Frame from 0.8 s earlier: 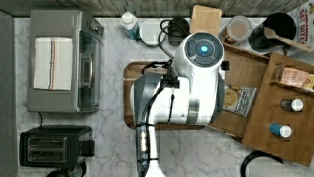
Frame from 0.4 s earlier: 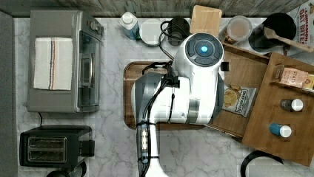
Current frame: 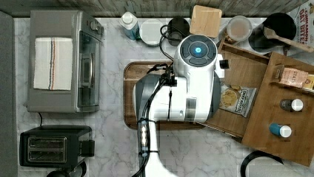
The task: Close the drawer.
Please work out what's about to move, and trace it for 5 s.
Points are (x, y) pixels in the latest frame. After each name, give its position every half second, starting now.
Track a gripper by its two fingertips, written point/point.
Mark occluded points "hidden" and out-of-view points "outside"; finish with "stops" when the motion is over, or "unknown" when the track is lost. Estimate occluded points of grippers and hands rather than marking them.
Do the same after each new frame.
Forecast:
wooden drawer with black handle: (233, 90) (233, 90) (233, 90) (233, 90) (233, 90) (238, 92) (248, 96) (265, 101) (275, 105) stops
bag of potato chips: (232, 98) (232, 98) (232, 98) (232, 98) (232, 98) (236, 100) (245, 103) hidden hidden hidden hidden
gripper: (186, 83)/(183, 80) (187, 74)/(184, 72) (185, 73)/(182, 71) (182, 72)/(178, 70) (184, 69)/(181, 68) (192, 70)/(188, 69) (210, 75)/(206, 75) (232, 83)/(228, 82) (243, 87)/(239, 86) stops

